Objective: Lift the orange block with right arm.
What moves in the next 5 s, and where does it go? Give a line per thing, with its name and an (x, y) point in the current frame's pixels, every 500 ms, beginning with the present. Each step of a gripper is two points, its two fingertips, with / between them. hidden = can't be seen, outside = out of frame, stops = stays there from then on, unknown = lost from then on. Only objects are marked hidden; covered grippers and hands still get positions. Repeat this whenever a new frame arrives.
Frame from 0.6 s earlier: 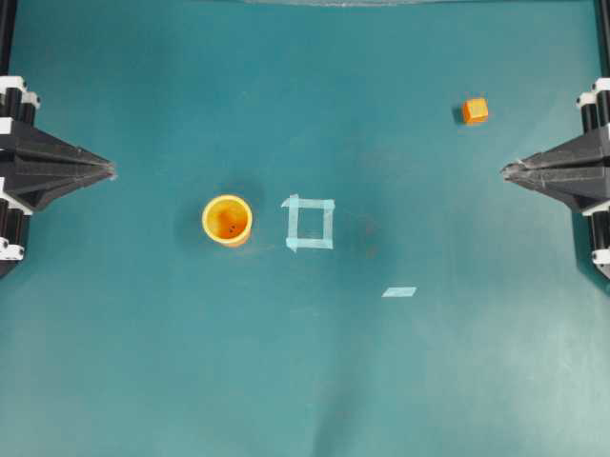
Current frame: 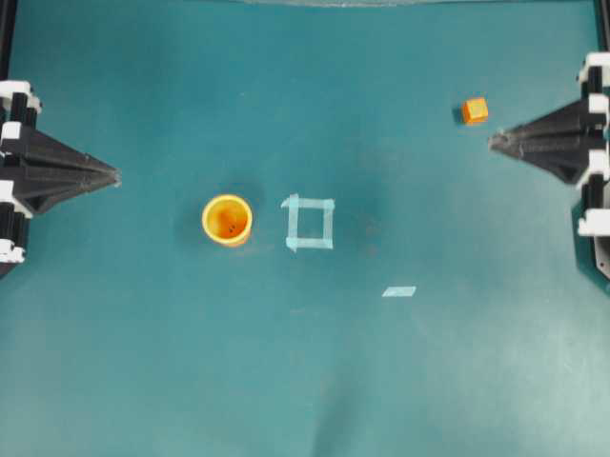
orange block: (475, 111) (475, 111) (475, 111) (475, 111) (475, 111) hidden hidden (475, 111) (480, 104) (486, 93) (493, 83)
robot's right gripper: (497, 156)/(497, 132) (493, 137)/(504, 75) (463, 103)/(490, 55) (441, 96)/(486, 76) (442, 90)/(496, 72) (459, 108)/(513, 94) (452, 113)/(505, 101) (449, 114)/(500, 104) (457, 112)/(495, 104) (465, 104)/(504, 97) (478, 83)/(520, 76)

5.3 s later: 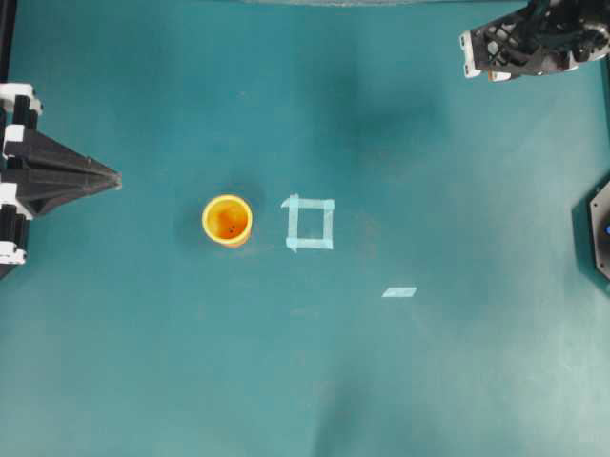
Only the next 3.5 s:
orange block: (499, 70) (508, 47) (514, 41) (520, 34) (523, 31) (521, 32) (517, 35) (513, 39)
robot's right gripper: (483, 67)/(527, 61) (496, 40)/(543, 35) (511, 30)/(559, 28) (510, 30)/(558, 28) (508, 26)/(556, 25) (507, 27)/(555, 24) (496, 30)/(545, 22) (490, 37)/(541, 24)

